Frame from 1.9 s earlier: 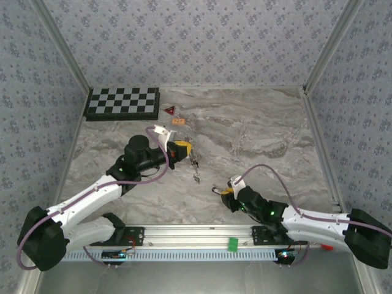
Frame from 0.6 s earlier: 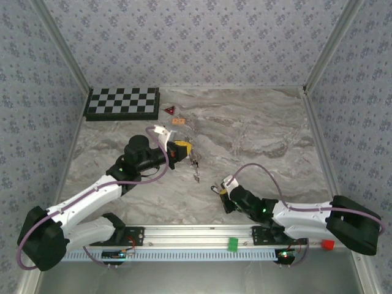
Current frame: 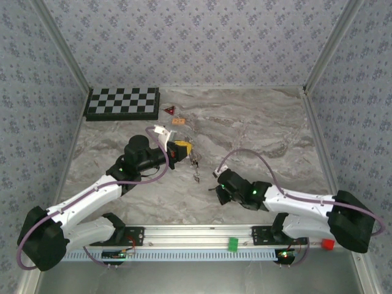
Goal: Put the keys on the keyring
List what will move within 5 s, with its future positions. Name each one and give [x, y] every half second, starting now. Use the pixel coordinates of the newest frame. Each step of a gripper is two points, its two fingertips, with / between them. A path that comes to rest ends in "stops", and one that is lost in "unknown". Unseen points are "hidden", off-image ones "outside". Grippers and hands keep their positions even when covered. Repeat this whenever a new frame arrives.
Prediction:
black-headed key: [214, 189] [213, 195] [213, 196] [215, 198] [215, 198] [214, 198] hidden hidden hidden [217, 198] [217, 198]
robot's left gripper: [190, 145]/[190, 145] [190, 145]/[190, 145] [190, 145]/[190, 145] [190, 145]/[190, 145] [190, 145]/[190, 145] [186, 142]/[186, 142] [183, 140]/[183, 140] stops
robot's right gripper: [219, 188]/[219, 188] [220, 196]/[220, 196] [221, 199]/[221, 199] [219, 198]/[224, 195] [218, 198]/[224, 194] [215, 198]/[222, 195] [214, 199]/[221, 196] [216, 200]/[222, 197] [217, 199]/[224, 197] [223, 200]/[229, 199] [223, 199]/[226, 198]

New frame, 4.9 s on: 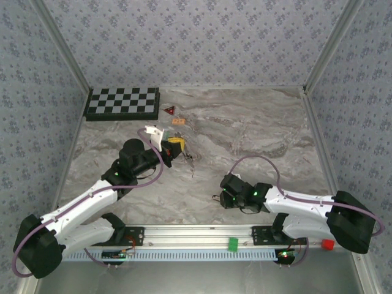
large keyring with dangling keys: [183, 146] [183, 146] [183, 146] [183, 146] [184, 148] [180, 148] [180, 147] [186, 148] [189, 150] stops
black-headed key: [217, 198] [217, 198] [217, 197] [219, 196] [227, 182] [222, 165] [222, 159] [219, 160] [211, 156] [204, 154] [202, 153]
robot's left gripper: [183, 140]/[183, 140] [183, 140]/[183, 140] [183, 140]/[183, 140] [183, 141]/[183, 141] [185, 143]/[185, 143] [180, 143]/[180, 143] [179, 142]/[179, 142] [189, 144]/[189, 144] [193, 146]/[193, 146] [194, 149]/[194, 149] [194, 149]/[194, 149]
robot's right gripper: [223, 199]/[227, 199] [222, 200]/[225, 199] [223, 200]/[225, 200] [225, 197]/[225, 197] [231, 177]/[231, 177] [223, 160]/[223, 160] [222, 156]/[222, 156] [223, 154]/[223, 154] [212, 151]/[212, 151] [204, 149]/[204, 149] [202, 148]/[202, 148]

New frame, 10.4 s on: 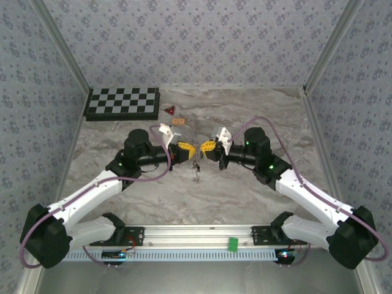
large keyring with dangling keys: [190, 151] [190, 151] [190, 152] [190, 152] [190, 152] [190, 152] [190, 151] [189, 151] [188, 144] stops
black-headed key: [202, 154] [201, 154] [200, 154] [200, 154] [200, 155] [199, 155] [199, 156] [198, 157] [198, 149] [199, 146] [200, 146]
robot's left gripper: [194, 149]/[194, 149] [194, 149]/[194, 149] [194, 149]/[194, 149] [194, 149]/[194, 149] [195, 149]/[195, 149] [195, 150]/[195, 150] [195, 149]/[195, 149] [194, 146]/[194, 146] [192, 142]/[193, 142] [192, 135]/[193, 135] [195, 138]/[195, 138]
robot's right gripper: [201, 148]/[201, 148] [200, 150]/[200, 150] [200, 150]/[200, 150] [200, 150]/[200, 150] [200, 150]/[200, 150] [199, 152]/[199, 152] [199, 155]/[199, 155] [198, 158]/[200, 153] [205, 152]/[209, 146] [207, 145]/[211, 139] [201, 139]/[204, 134]

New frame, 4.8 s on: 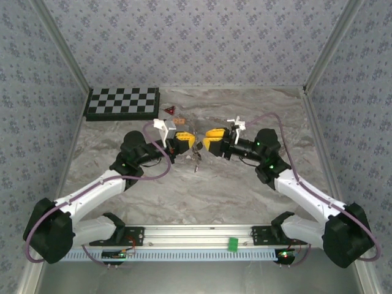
large keyring with dangling keys: [187, 142] [188, 143] [188, 144] [188, 144] [188, 143] [193, 147] [194, 150] stops
black-headed key: [200, 145] [200, 148] [200, 148] [199, 149] [200, 151] [204, 152] [205, 153] [204, 155] stops
robot's left gripper: [194, 136]/[194, 137] [195, 139]/[195, 139] [195, 138]/[196, 139] [195, 138]/[195, 139] [195, 138]/[196, 139] [194, 136]/[196, 139] [196, 141]/[198, 144] [198, 142]/[200, 146] [199, 145]/[201, 149] stops
robot's right gripper: [204, 140]/[207, 135] [199, 140]/[201, 136] [198, 141]/[199, 139] [197, 140]/[197, 139] [198, 141]/[198, 141] [205, 145]/[205, 145] [204, 144]/[204, 144] [202, 148]/[202, 148] stops

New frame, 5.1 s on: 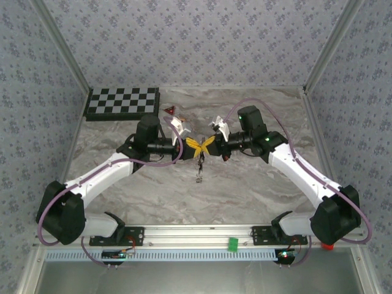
large keyring with dangling keys: [194, 152] [194, 154] [194, 152] [194, 150] [194, 147] stops
black-headed key: [203, 156] [203, 155] [203, 154] [204, 151] [204, 147] stops
robot's left gripper: [200, 147]/[201, 149] [200, 148]/[200, 148] [200, 146]/[201, 146] [200, 137]/[200, 138] stops
robot's right gripper: [202, 148]/[202, 148] [202, 148]/[202, 148] [203, 147]/[205, 144] [207, 140]/[209, 136] [205, 136]/[206, 135] [201, 142]/[201, 141] [209, 141]/[211, 138] [208, 136]/[210, 132] [206, 135]/[207, 132] [203, 135]/[203, 133] [201, 135]/[201, 135]

